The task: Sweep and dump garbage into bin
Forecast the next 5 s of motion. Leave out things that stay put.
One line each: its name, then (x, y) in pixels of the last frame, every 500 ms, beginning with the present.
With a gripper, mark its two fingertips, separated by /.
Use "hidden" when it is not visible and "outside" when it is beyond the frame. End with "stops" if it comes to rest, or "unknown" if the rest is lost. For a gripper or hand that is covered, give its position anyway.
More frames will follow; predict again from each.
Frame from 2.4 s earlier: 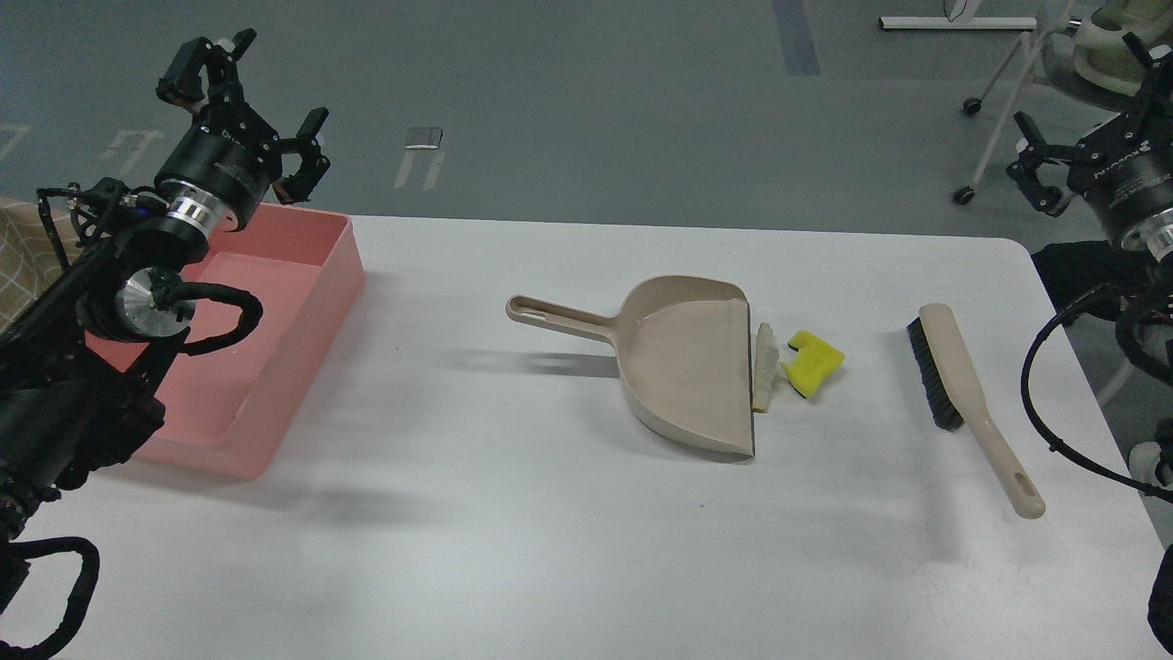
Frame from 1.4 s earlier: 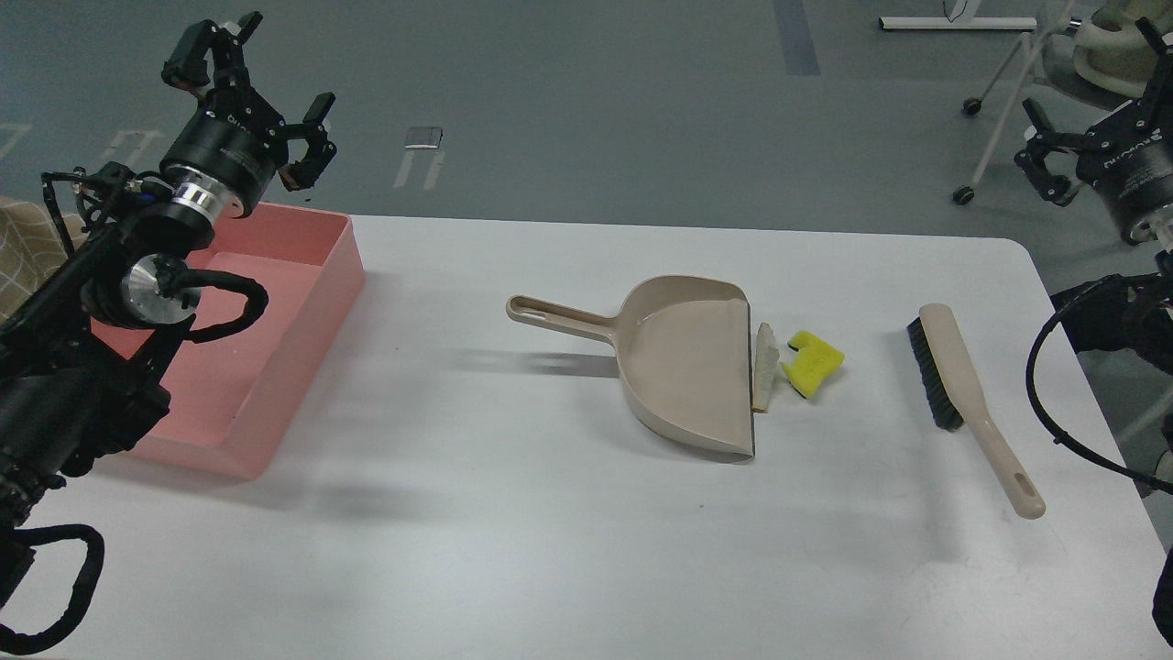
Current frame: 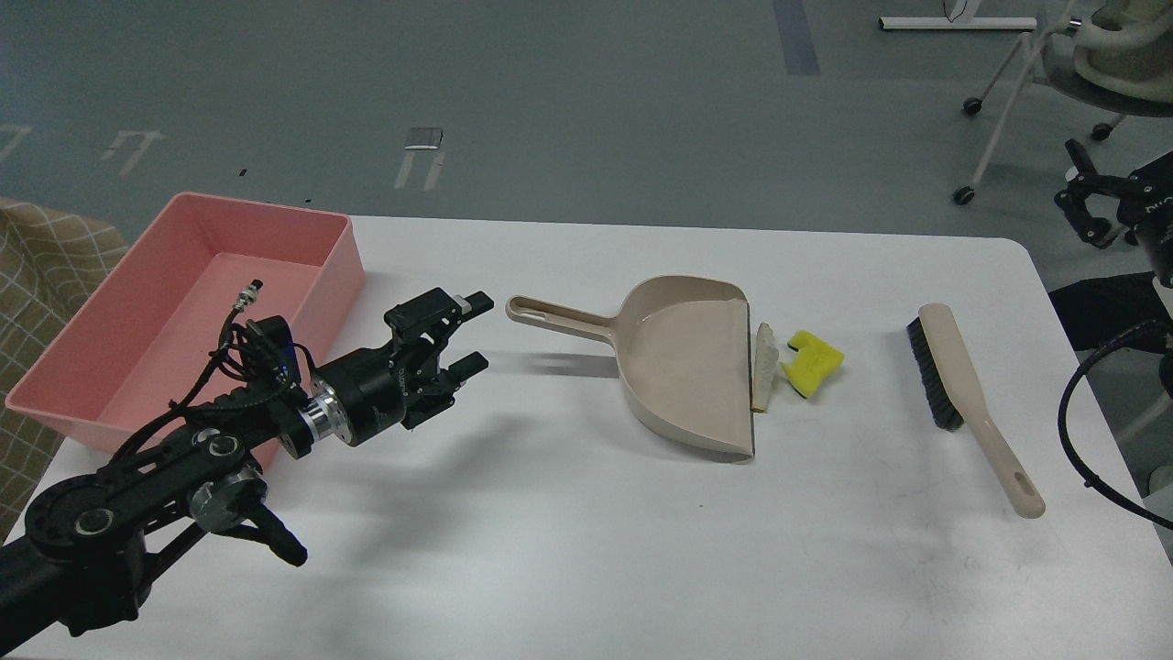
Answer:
beige dustpan: (663, 358) (663, 358) (663, 358) (663, 358) (671, 349) (665, 331) (669, 339) stops
triangular bread slice: (764, 365) (764, 365) (764, 365) (764, 365) (772, 358) (784, 348) stops
robot's left gripper: (486, 302)/(482, 356) (522, 291)/(515, 344) (538, 288)/(529, 338) (544, 284)/(539, 315) (543, 293)/(541, 306) (535, 284)/(534, 290) stops
robot's right gripper: outside/(1085, 134) outside/(1087, 143) outside/(1094, 159) outside/(1090, 158) outside/(1088, 162) outside/(1124, 166) (1134, 225)/(1171, 282) (1025, 366)/(1079, 390) (965, 408)/(1008, 429) (968, 429)/(988, 436) (960, 426)/(970, 430)

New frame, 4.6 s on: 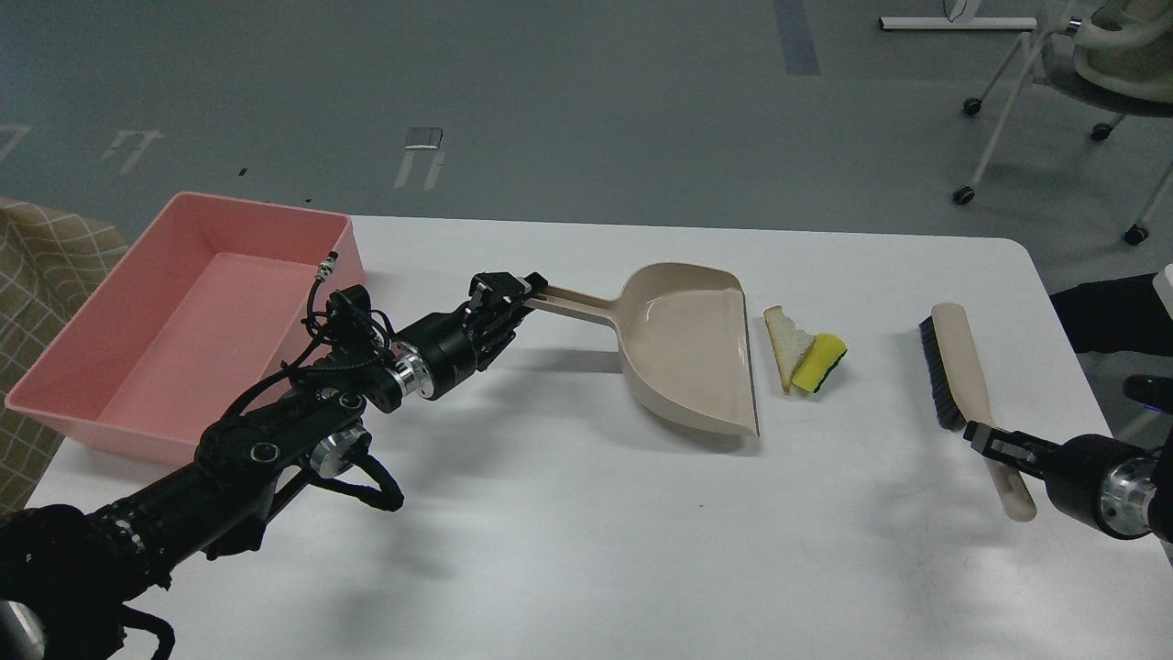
beige dustpan: (663, 343) (662, 341) (658, 339) (656, 341) (654, 343) (649, 341) (649, 341) (554, 212) (323, 86) (184, 118) (132, 210)
beige hand brush with black bristles: (970, 400) (949, 389) (820, 361) (802, 347) (844, 335) (789, 411) (710, 354) (863, 302) (952, 303) (961, 319) (966, 335)
yellow sponge piece: (817, 363) (817, 363) (765, 354) (707, 357) (651, 361) (644, 359) (642, 359) (549, 236) (320, 103) (186, 139) (143, 244)
triangular bread slice: (786, 346) (786, 346) (752, 337) (761, 343) (757, 343) (745, 343) hidden (550, 139) (353, 59) (203, 95) (152, 197)
robot's left gripper: (539, 286)/(538, 292) (537, 285)/(536, 291) (535, 286)/(533, 292) (532, 289)/(530, 295) (530, 291)/(529, 297) (528, 290)/(527, 296) (526, 290)/(525, 296) (472, 236)/(474, 244) (189, 104)/(199, 114) outside outside
robot's right gripper: (967, 431)/(988, 438) (951, 423)/(961, 426) (832, 399)/(841, 401) (691, 362)/(699, 365) (846, 361)/(855, 366) (802, 454)/(811, 459) (704, 400)/(713, 404) (831, 306)/(839, 312) (936, 341)/(942, 349) (930, 374)/(936, 383) (945, 361)/(950, 370)

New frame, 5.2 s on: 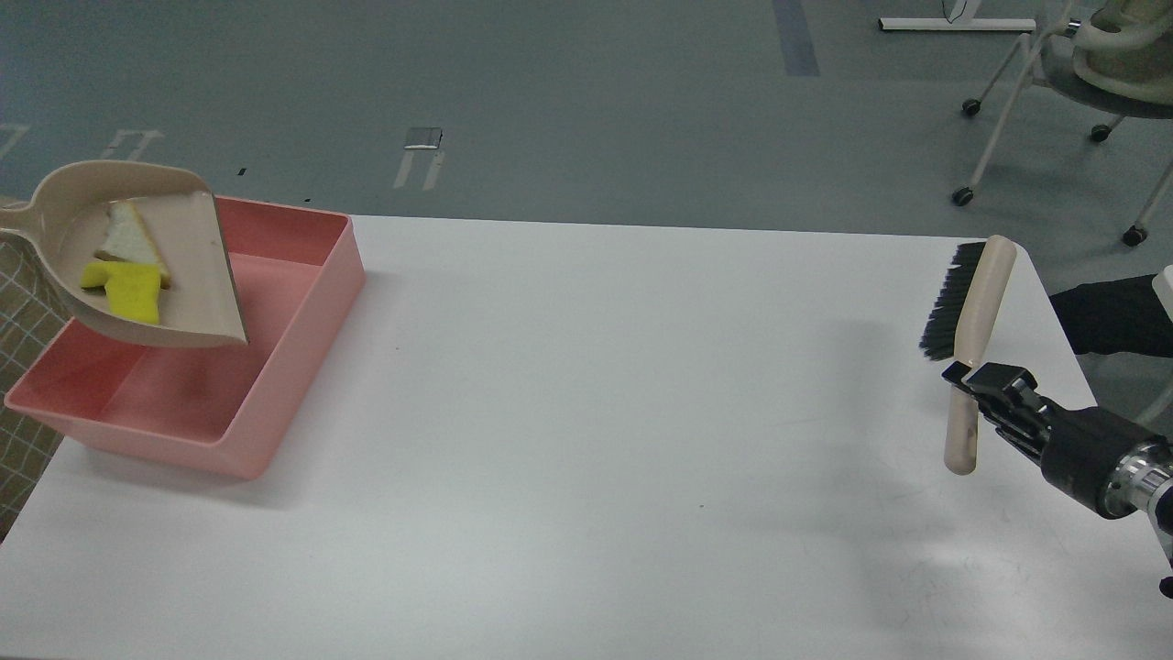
beige dustpan: (110, 249) (91, 255) (88, 173) (167, 27) (446, 152) (630, 315) (625, 337) (616, 357) stops
beige hand brush with black bristles: (968, 341) (969, 345) (983, 345) (1036, 338) (1096, 337) (1067, 366) (1016, 383) (967, 400) (951, 405) stops
yellow sponge piece: (125, 288) (210, 313) (272, 320) (273, 319) (273, 319) (273, 319) (273, 319) (273, 319) (273, 319) hidden (273, 319)
triangular bread slice: (130, 240) (179, 291) (216, 332) (200, 339) (200, 339) (200, 339) (200, 339) (200, 339) (200, 339) hidden (200, 339)
robot's left gripper: outside outside outside outside (289, 102)/(291, 112) (497, 261)/(496, 268) (490, 300)/(488, 314) (481, 294)/(473, 340) (457, 274)/(451, 322) (403, 241)/(405, 295) (254, 42)/(309, 121)
robot's right gripper: (950, 371)/(956, 380) (960, 375)/(965, 385) (948, 374)/(952, 383) (1002, 370)/(1005, 380) (1097, 369)/(1106, 377) (1056, 407)/(1067, 412) (973, 426)/(985, 429) (959, 429)/(983, 435) (946, 427)/(979, 435) (1003, 317)/(1069, 346) (1053, 111)/(1054, 179)

